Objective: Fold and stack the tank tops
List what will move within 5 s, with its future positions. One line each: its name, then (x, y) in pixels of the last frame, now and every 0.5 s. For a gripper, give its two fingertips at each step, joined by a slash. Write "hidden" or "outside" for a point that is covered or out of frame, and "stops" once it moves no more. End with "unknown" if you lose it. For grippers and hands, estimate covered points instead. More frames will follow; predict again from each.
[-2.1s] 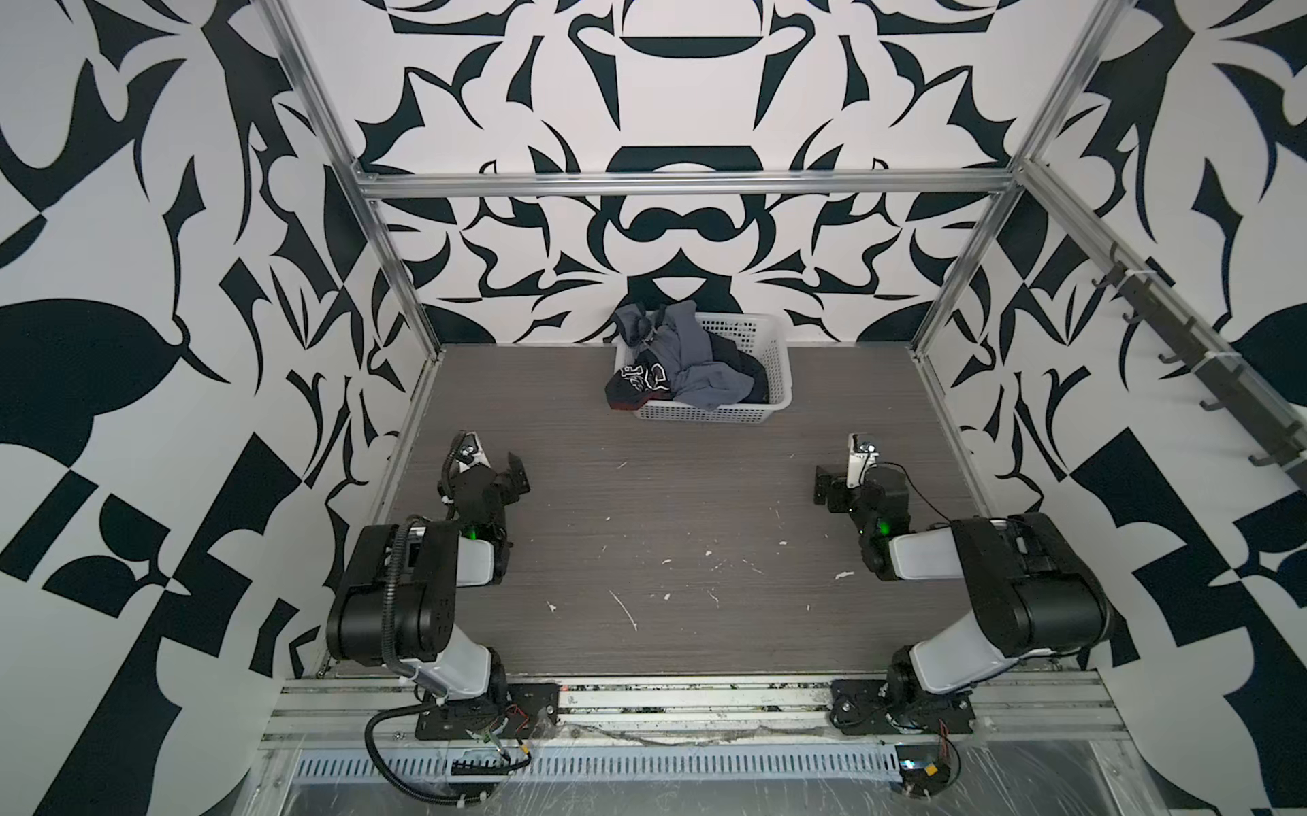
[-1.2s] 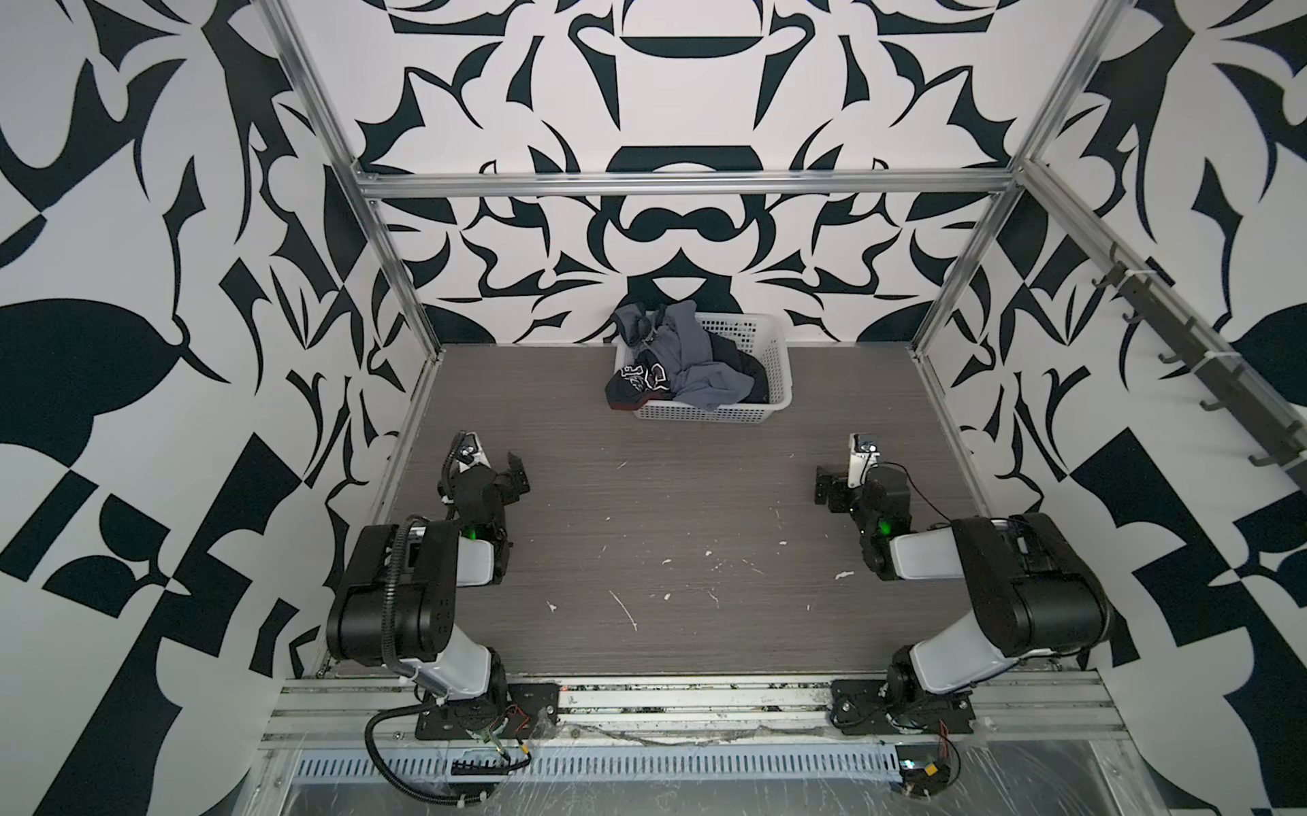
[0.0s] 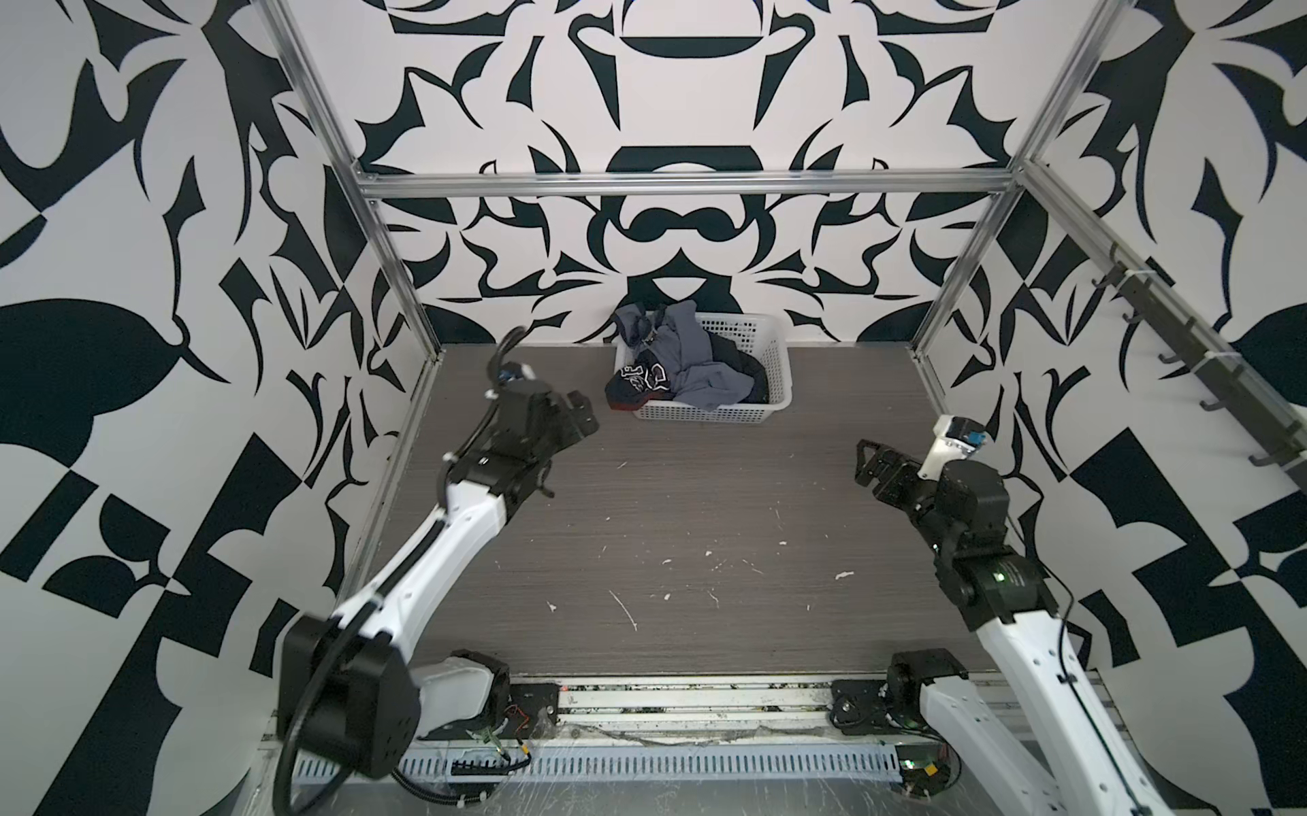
blue-gray tank top: (686, 355) (686, 355) (675, 356) (617, 361) (554, 362) (492, 363) stops
white plastic laundry basket: (703, 367) (703, 367) (691, 368) (633, 371) (568, 371) (504, 371) stops
pile of dark tank tops: (690, 373) (690, 373) (679, 374) (623, 376) (562, 376) (500, 377) stops
robot's left gripper: (536, 427)/(581, 403) (639, 361)/(683, 347) (647, 370)/(675, 361) (559, 387)/(588, 378) (455, 385)/(491, 374) (441, 342)/(487, 328) (463, 364)/(502, 353) (477, 358)/(489, 355) (469, 288)/(470, 288) (465, 308)/(493, 299) (459, 357)/(489, 346)
robot's right gripper: (863, 440)/(910, 462) (834, 455)/(879, 475) (835, 459)/(879, 478) (833, 469)/(877, 488) (833, 469)/(877, 489) (835, 471)/(878, 491) (833, 480)/(875, 501) (826, 488)/(867, 509) (826, 487)/(867, 508) (827, 486)/(868, 507) (823, 500)/(863, 521)

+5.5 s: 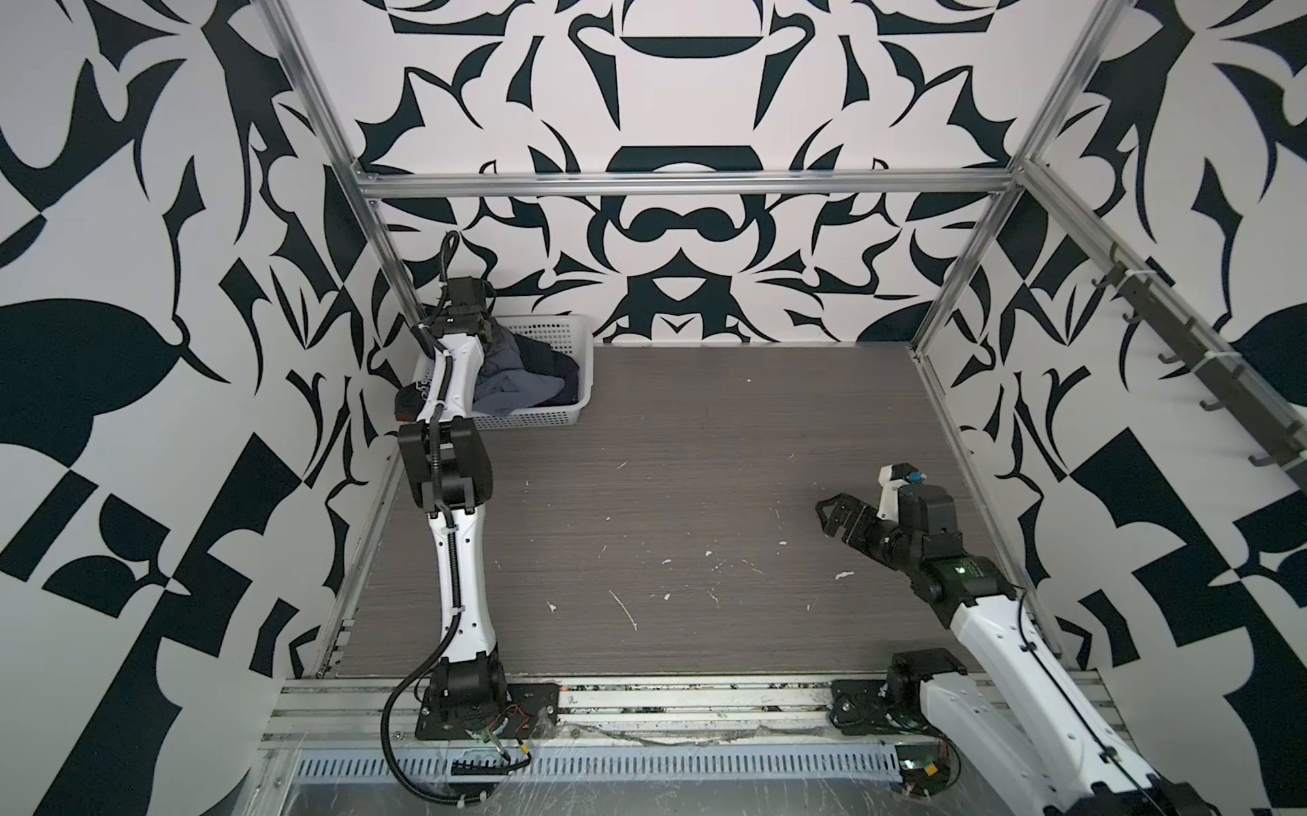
blue-gray tank top: (490, 361) (503, 336) (543, 279) (660, 320) (746, 457) (696, 496) (693, 495) (690, 492) (647, 494) (643, 494) (653, 479)
robot's left gripper: (475, 347)/(478, 346) (473, 269)/(474, 269) (517, 176)/(519, 176) (703, 188)/(705, 188) (626, 352)/(640, 349) (668, 450)/(712, 451) (741, 492)/(765, 495) (680, 449)/(680, 449) (507, 520)/(507, 520) (501, 519)/(502, 519) (479, 424)/(479, 424)
robot's right gripper: (819, 505)/(859, 528) (819, 504)/(858, 526) (821, 498)/(860, 519) (829, 479)/(869, 499) (832, 475)/(874, 493) (833, 488)/(878, 508) (832, 508)/(877, 529) (818, 511)/(855, 531) (770, 517)/(804, 529) (759, 511)/(777, 516) (828, 451)/(828, 451)

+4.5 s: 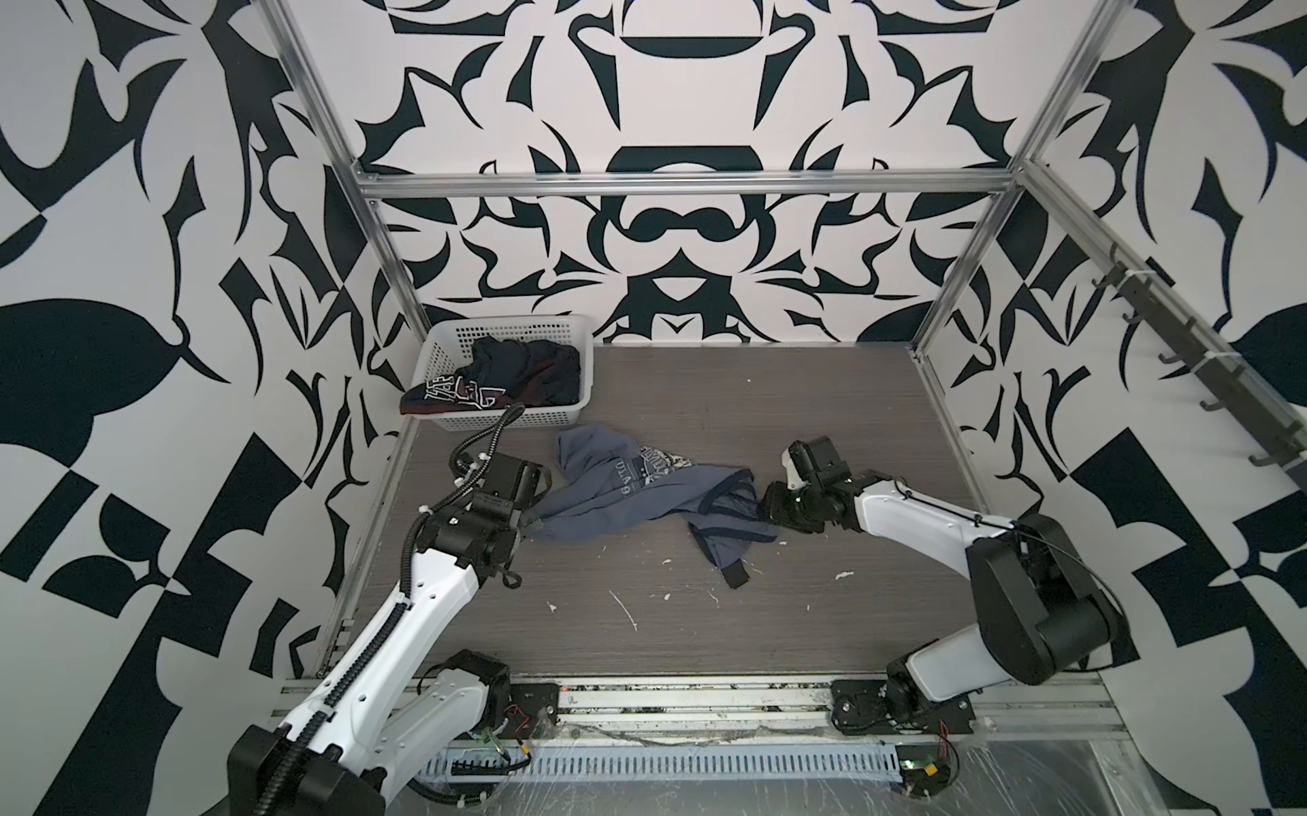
blue-gray tank top: (643, 494) (653, 479) (664, 495) (680, 543) (680, 543) (680, 543) (678, 500) (693, 457) (725, 518) (739, 483) (821, 520)
robot's left gripper: (501, 519)/(502, 519) (479, 424)/(479, 424) (480, 431)/(481, 430) (485, 512)/(485, 512) (486, 510)/(487, 510) (489, 509)/(490, 508) (486, 445)/(486, 445) (500, 424)/(500, 424) (536, 527)/(536, 526) (488, 429)/(488, 429) (472, 353)/(473, 353)
robot's right gripper: (759, 511)/(777, 516) (827, 451)/(828, 451) (884, 466)/(884, 467) (836, 515)/(872, 534) (765, 447)/(791, 454) (752, 451)/(763, 453) (851, 366)/(852, 366) (978, 402)/(978, 402) (903, 521)/(903, 521) (1022, 440)/(1022, 441) (1156, 408)/(1157, 408)

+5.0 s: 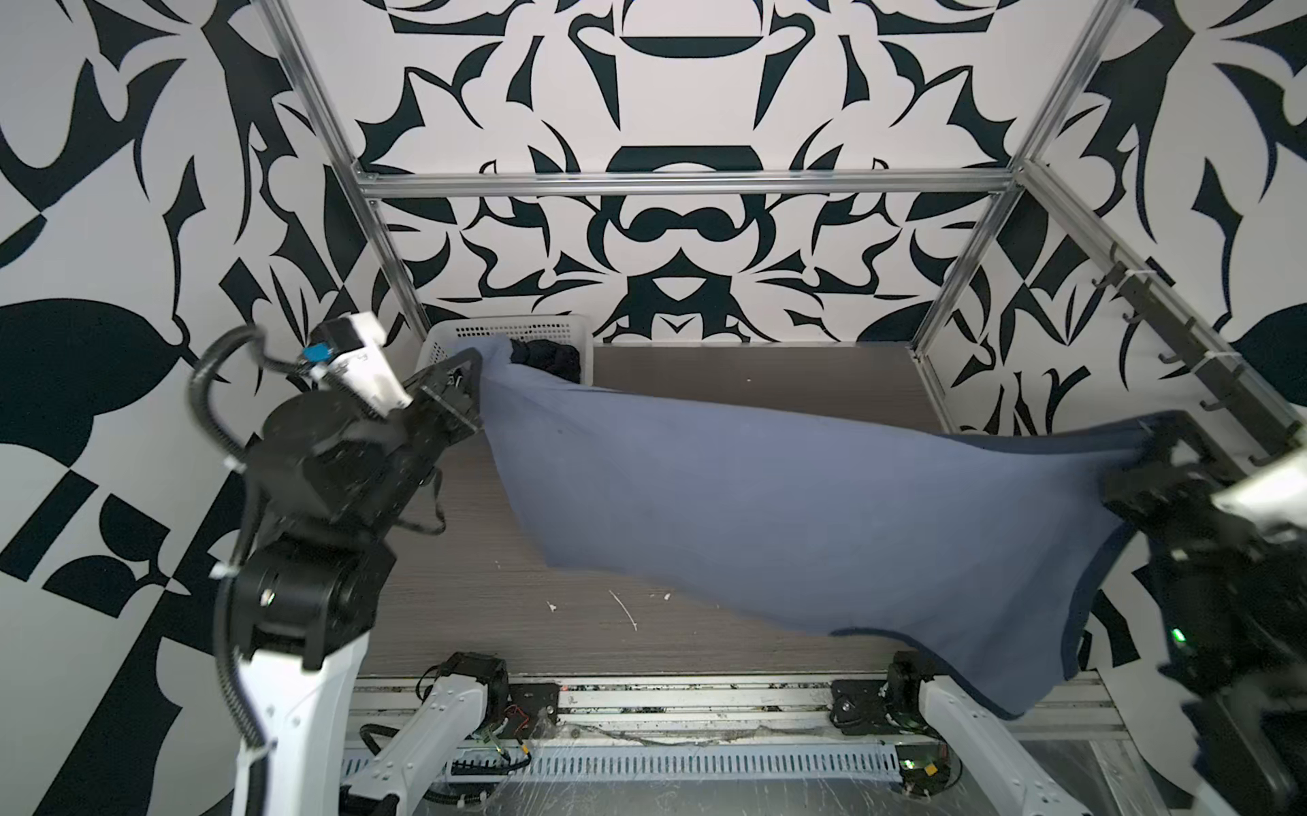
blue-gray tank top: (821, 520) (727, 520) (717, 524) (717, 524) (714, 506) (710, 470) (709, 459) stops
pile of dark tank tops: (500, 377) (500, 377) (500, 377) (500, 377) (500, 377) (500, 377) (500, 377) (490, 376) (473, 373) stops
robot's left gripper: (472, 353)/(473, 353) (582, 383)/(585, 380) (580, 390)/(620, 375) (551, 549)/(590, 535) (593, 543)/(627, 531) (588, 469)/(621, 455) (612, 427)/(647, 416) (597, 408)/(629, 397) (595, 416)/(629, 405) (571, 500)/(608, 488) (562, 528)/(598, 514)
robot's right gripper: (1156, 408)/(1157, 409) (964, 400)/(964, 400) (914, 404)/(948, 426) (849, 507)/(881, 528) (817, 504)/(846, 520) (803, 437)/(832, 453) (827, 441)/(859, 459) (835, 468)/(869, 486) (870, 476)/(901, 497) (881, 482)/(901, 500) (874, 466)/(889, 481)

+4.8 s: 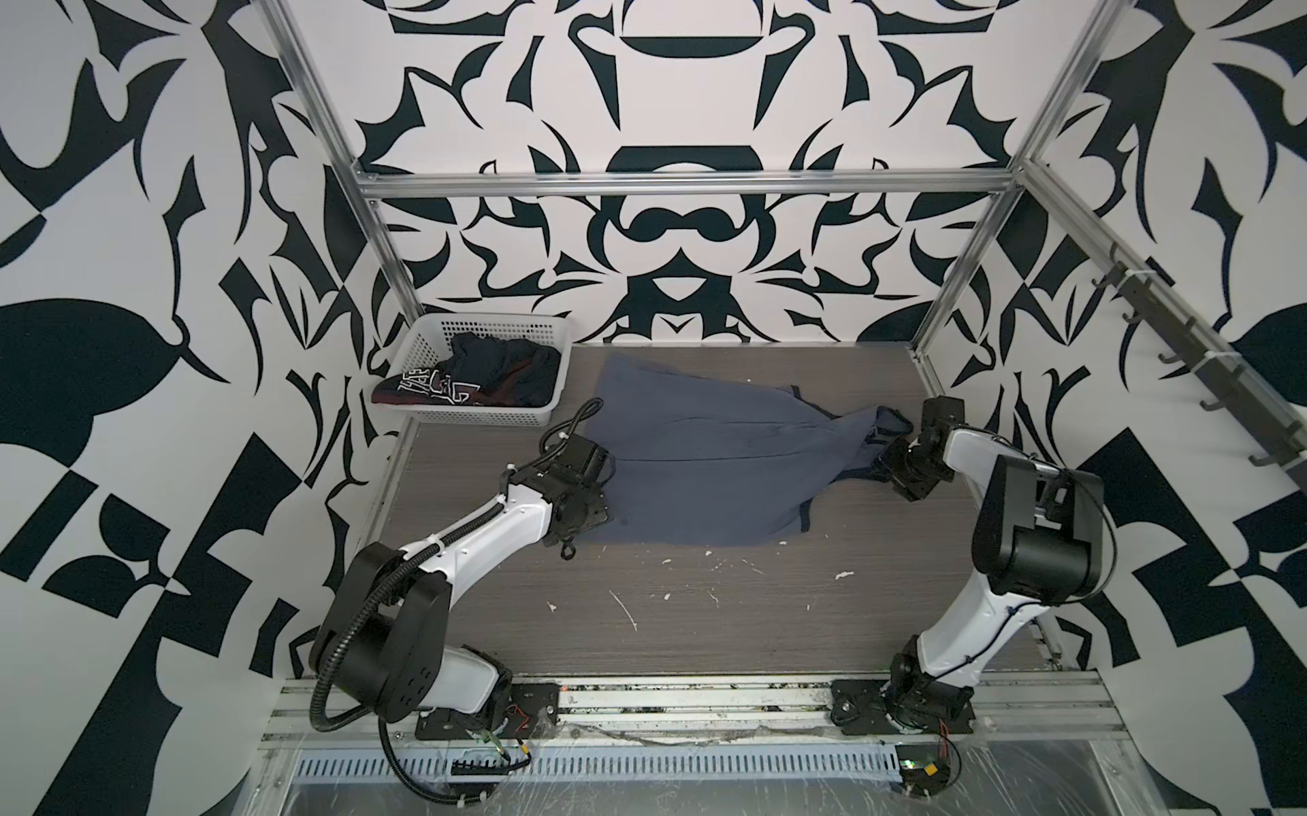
blue-gray tank top: (709, 457) (709, 457) (713, 458) (724, 464) (734, 426) (751, 338) (741, 381) (730, 447) (730, 478) stops
robot's left gripper: (559, 524)/(597, 509) (566, 534)/(596, 522) (579, 534)/(584, 532) (572, 507)/(572, 507) (597, 399)/(597, 399) (568, 241)/(568, 241) (560, 296)/(560, 296) (565, 508)/(565, 508) (559, 564)/(559, 564) stops
robot's right gripper: (875, 467)/(894, 486) (880, 471)/(885, 476) (905, 468)/(905, 468) (925, 502)/(926, 503) (928, 429)/(928, 429) (956, 281)/(956, 282) (944, 330)/(945, 331) (921, 503)/(921, 503) (915, 516)/(942, 550) (831, 529)/(865, 550) (801, 573)/(819, 586)

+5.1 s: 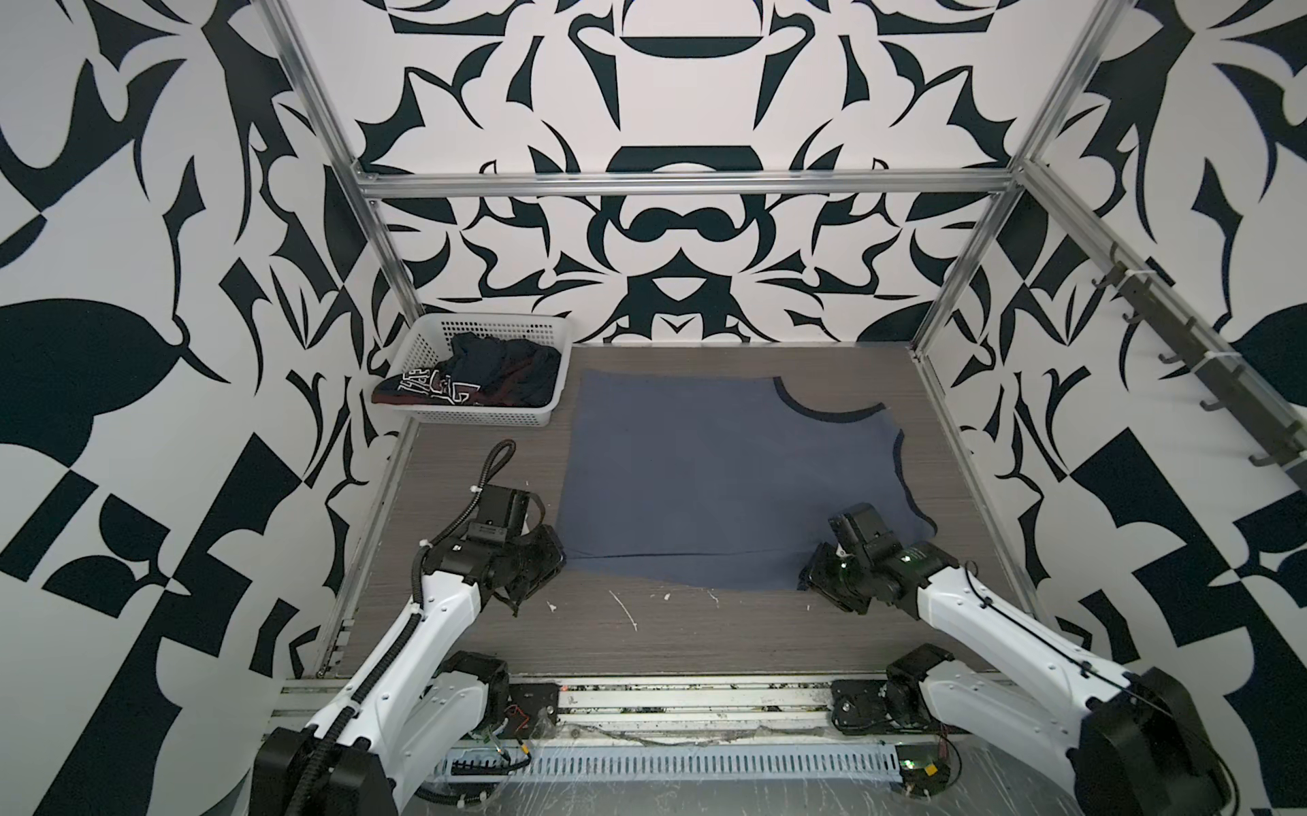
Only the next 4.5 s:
robot's left gripper: (560, 562)/(560, 562) (560, 564)/(560, 564) (564, 572)/(564, 572) (556, 596)/(575, 583) (539, 594)/(559, 579) (551, 598)/(558, 593) (556, 594)/(558, 593) (557, 594)/(557, 594) (560, 588)/(560, 588) (563, 531)/(564, 530)
robot's right gripper: (800, 575)/(817, 587) (803, 587)/(804, 588) (821, 590)/(822, 590) (811, 599)/(829, 608) (802, 601)/(815, 607) (818, 612)/(819, 613) (803, 606)/(821, 612) (805, 608)/(821, 613) (818, 606)/(819, 606) (799, 567)/(800, 567)

